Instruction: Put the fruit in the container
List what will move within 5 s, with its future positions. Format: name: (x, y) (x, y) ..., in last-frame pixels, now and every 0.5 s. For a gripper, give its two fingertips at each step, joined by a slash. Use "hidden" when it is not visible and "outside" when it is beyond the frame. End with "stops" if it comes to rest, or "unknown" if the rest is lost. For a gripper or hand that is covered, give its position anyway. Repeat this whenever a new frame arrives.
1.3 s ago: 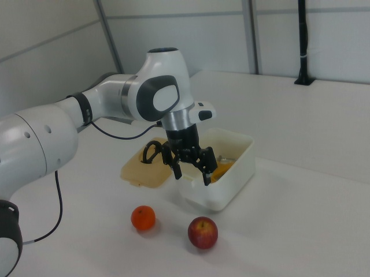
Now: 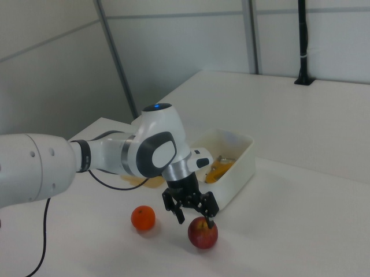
red apple: (203, 233) (205, 232) (203, 222) (191, 174) (191, 161) (197, 169) (210, 180) (214, 184) stops
orange: (143, 218) (143, 218) (143, 218) (143, 218) (143, 218) (143, 218) (143, 218) (144, 218) (144, 218) (145, 217) (145, 199)
gripper: (211, 227)/(184, 223) (218, 235)/(191, 233) (217, 231)/(192, 230) (192, 179)/(166, 175) (203, 158)/(181, 152) (206, 173)/(186, 166) (197, 167)/(174, 161) (157, 200)/(130, 197) (149, 218)/(122, 218) (155, 222)/(134, 225) (156, 210)/(136, 213)

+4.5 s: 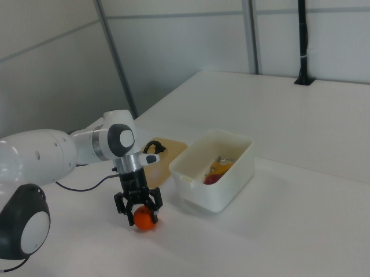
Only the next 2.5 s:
orange: (145, 218) (145, 200) (167, 178) (196, 154) (198, 160) (193, 174)
gripper: (156, 222)/(133, 224) (156, 213)/(135, 216) (172, 171)/(152, 168) (206, 153)/(189, 146) (211, 174)/(194, 167) (204, 177)/(184, 169)

